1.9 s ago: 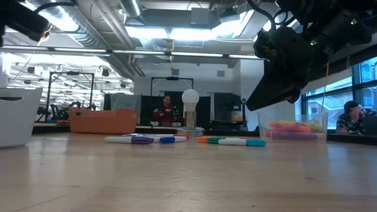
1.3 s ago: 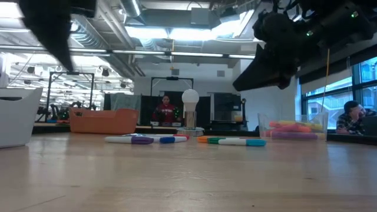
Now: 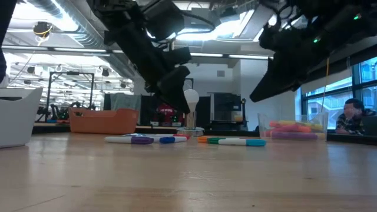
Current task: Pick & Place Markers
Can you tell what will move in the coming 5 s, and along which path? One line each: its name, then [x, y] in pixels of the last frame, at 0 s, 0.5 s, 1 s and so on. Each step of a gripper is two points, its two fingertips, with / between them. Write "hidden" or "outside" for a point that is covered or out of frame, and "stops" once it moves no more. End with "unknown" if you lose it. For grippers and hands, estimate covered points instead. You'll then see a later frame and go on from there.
white marker with red cap: [234, 140] [234, 140] [234, 140] [233, 138] [232, 136] [229, 134] [226, 130] [214, 117] [198, 97] [141, 83] [55, 75]
robot's left gripper: [185, 111]/[189, 112] [155, 52]/[159, 51] [126, 29]/[127, 26] [109, 25]/[109, 23] [105, 41]/[105, 40] [103, 50]/[102, 50] stops
robot's right gripper: [251, 97]/[253, 98] [247, 117]/[248, 117] [244, 146]/[245, 145] [244, 146]/[244, 146] [237, 139]/[238, 139] [234, 136]/[235, 136] [232, 134]/[233, 134] [216, 118]/[218, 118] [196, 89]/[197, 90] [176, 82]/[177, 84] [80, 52]/[82, 54]

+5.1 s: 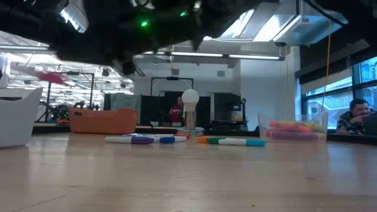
white marker with teal cap: [242, 142] [242, 142] [242, 142] [242, 142] [242, 142] [242, 142] [242, 142] [241, 142] [239, 141] [219, 128] [166, 71]
robot's left gripper: [103, 49]/[103, 48] [103, 48]/[103, 48] [103, 48]/[103, 48] [103, 48]/[103, 48] [103, 48]/[103, 48] [103, 48]/[103, 48] [103, 48]/[103, 48] [97, 51]/[99, 52] [103, 49]/[104, 48] [105, 44]/[106, 42] [133, 35]/[132, 29]
robot's right gripper: [66, 51]/[67, 52] [28, 78]/[28, 78] [98, 67]/[98, 67] [185, 77]/[185, 77] [196, 85]/[197, 85] [208, 97]/[209, 98] [235, 120]/[237, 119] [252, 140]/[252, 137] [259, 148]/[258, 147] [244, 138]/[244, 137] [175, 79]/[176, 81]

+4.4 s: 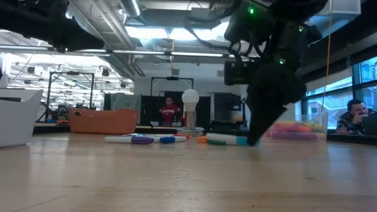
white marker with teal cap: [232, 140] [169, 79] [153, 37] [143, 43] [106, 67] hidden hidden hidden hidden hidden hidden
robot's left gripper: [104, 47]/[105, 45] [126, 34]/[125, 30] [148, 41]/[146, 30] [159, 35]/[158, 30] [96, 66]/[95, 64] outside [13, 79]/outside [134, 73]/[141, 65] [132, 123]/[141, 124] [129, 137]/[135, 140] [115, 133]/[116, 134]
robot's right gripper: [252, 143]/[252, 142] [187, 94]/[187, 95] [161, 47]/[162, 49] [161, 46]/[161, 49] [188, 99]/[190, 100] [193, 108]/[196, 109] [189, 97]/[193, 99] [221, 61]/[225, 61] [242, 61]/[246, 61] [243, 63]/[247, 64] [243, 64]/[247, 64]

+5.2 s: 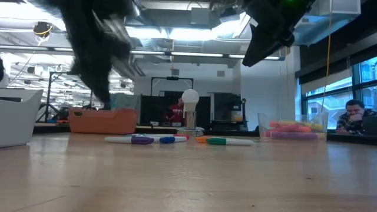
white marker with blue cap: [150, 137] [150, 137] [150, 137] [150, 137] [150, 137] [136, 129] [63, 89] [19, 65] hidden hidden hidden
robot's left gripper: [107, 106]/[108, 106] outside [38, 76]/[37, 70] [125, 98]/[129, 98] [129, 133]/[133, 134] [130, 144]/[131, 145] [108, 108]/[109, 109] outside outside [8, 52]/outside [130, 75]/[128, 72]
robot's right gripper: [244, 64]/[248, 64] [246, 65]/[249, 66] [250, 68]/[253, 70] [256, 71]/[258, 73] [261, 74]/[263, 75] [261, 74]/[264, 75] [262, 75]/[264, 76] [260, 74]/[263, 75] [260, 74]/[263, 75] [240, 84]/[244, 85] [251, 93]/[252, 95]

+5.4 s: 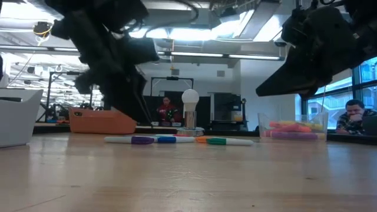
white marker with purple cap: [130, 140] [126, 140] [108, 90] [30, 70] hidden hidden hidden hidden hidden hidden hidden
white marker with dark blue cap: [147, 138] [146, 138] [124, 137] [118, 137] [118, 137] [118, 138] [115, 138] [103, 133] [74, 108] [15, 72] hidden
robot's left gripper: [151, 123]/[149, 124] [136, 149]/[134, 151] [121, 107]/[120, 108] [39, 54]/[39, 54] [1, 81]/outside [103, 97]/[110, 98] [114, 130]/[125, 134] [113, 143]/[117, 145] [102, 103]/[103, 104] [33, 57]/[34, 56] [9, 69]/[9, 68]
robot's right gripper: [258, 92]/[258, 92] [258, 92]/[258, 92] [260, 94]/[260, 95] [263, 95]/[263, 95] [260, 92]/[260, 92] [261, 92]/[261, 93] [266, 98]/[266, 98] stops

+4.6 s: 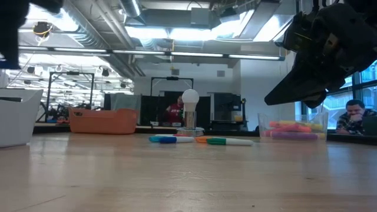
red marker: [173, 136] [173, 136] [173, 136] [173, 136] [171, 136] [149, 102] [127, 67] [11, 37] hidden hidden hidden
robot's left gripper: [15, 62]/[16, 62] [16, 70]/[16, 68] [94, 74]/[97, 73] [170, 99]/[169, 102] [173, 136]/[171, 139] [170, 141]/[170, 142] [129, 75]/[130, 74] outside outside [85, 69]/[88, 71] [157, 112]/[160, 115]
robot's right gripper: [267, 100]/[267, 101] [266, 100]/[266, 100] [266, 100]/[266, 100] [268, 105]/[268, 105] [270, 107]/[269, 108] [270, 109]/[270, 109] [271, 110]/[271, 110] [271, 109]/[271, 110] [271, 109]/[271, 110] [270, 109]/[270, 109] [268, 106]/[268, 106]

